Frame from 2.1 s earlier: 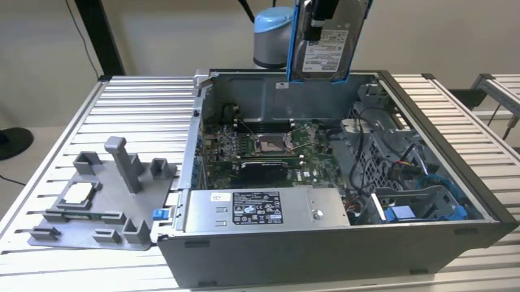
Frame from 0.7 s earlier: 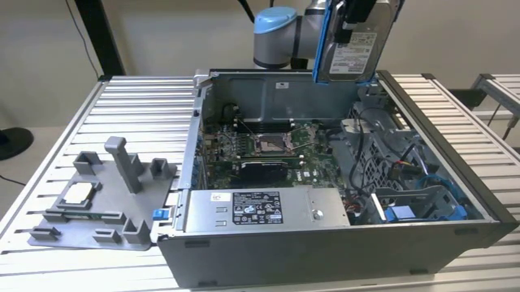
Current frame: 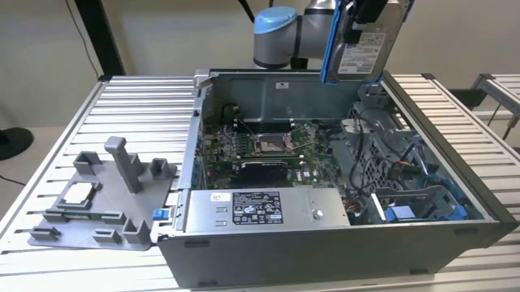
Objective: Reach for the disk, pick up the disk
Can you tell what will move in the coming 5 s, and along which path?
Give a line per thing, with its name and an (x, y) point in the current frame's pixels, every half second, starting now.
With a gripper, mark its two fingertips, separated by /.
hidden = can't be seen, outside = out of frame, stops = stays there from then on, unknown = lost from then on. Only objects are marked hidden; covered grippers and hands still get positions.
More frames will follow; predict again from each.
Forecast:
hard disk in blue caddy: (366, 35) (368, 35) (369, 35) (370, 37) (372, 38) (373, 40) (374, 41) (376, 44) (378, 46) (381, 48) (383, 50)
gripper: (358, 39)/(358, 39) (359, 39)/(359, 39) (359, 39)/(359, 39) (360, 39)/(360, 39) (361, 40)/(361, 40) (363, 43)/(363, 43) (365, 45)/(365, 45) (367, 47)/(367, 47) (369, 50)/(369, 50) (371, 52)/(371, 52) (373, 55)/(373, 55)

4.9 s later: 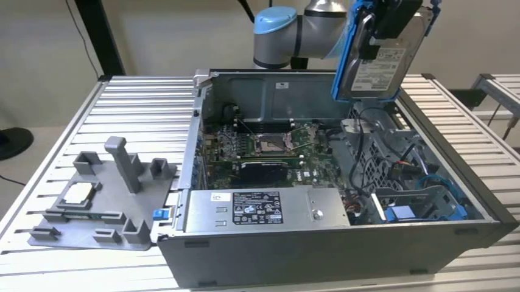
hard disk in blue caddy: (383, 49) (386, 52) (389, 56) (393, 60) (397, 64) (402, 70) (407, 75) (413, 81) (420, 87) (427, 94) (433, 101)
gripper: (373, 54)/(373, 54) (375, 57)/(375, 57) (379, 61)/(379, 61) (382, 65)/(382, 65) (386, 70)/(386, 70) (390, 75)/(390, 75) (395, 80)/(395, 80) (400, 86)/(400, 86) (405, 93)/(405, 93) (412, 100)/(412, 100) (419, 107)/(419, 107)

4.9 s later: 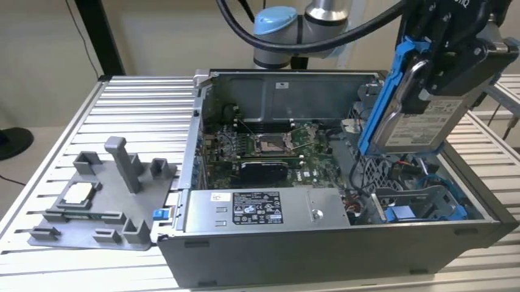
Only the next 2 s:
hard disk in blue caddy: (432, 100) (438, 106) (444, 111) (450, 117) (454, 122)
gripper: (417, 106)/(417, 106) (425, 113)/(425, 113) (432, 119)/(432, 119) (439, 125)/(439, 125) (442, 127)/(442, 127)

